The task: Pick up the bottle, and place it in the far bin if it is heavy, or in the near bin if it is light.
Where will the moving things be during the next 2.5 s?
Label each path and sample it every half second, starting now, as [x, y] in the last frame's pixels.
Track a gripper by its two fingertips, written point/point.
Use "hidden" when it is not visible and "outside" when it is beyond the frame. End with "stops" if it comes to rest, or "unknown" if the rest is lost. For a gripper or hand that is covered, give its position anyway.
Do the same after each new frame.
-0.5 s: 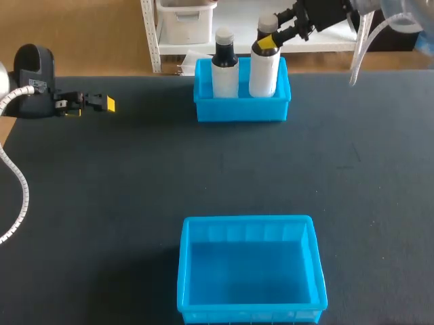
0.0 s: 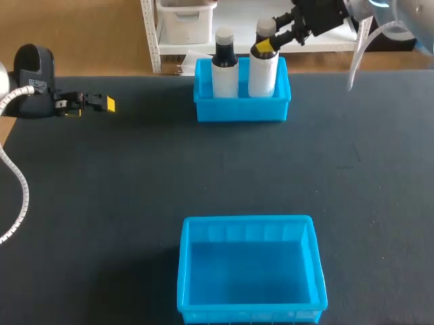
dark bottle with white label and cap: [263, 62] [263, 66] [263, 70] stops
robot's right gripper: [258, 48]/[258, 37] [256, 54]/[256, 43] [257, 58]/[257, 47] [255, 59]/[256, 49] [255, 62]/[257, 44] [276, 57]/[278, 38]

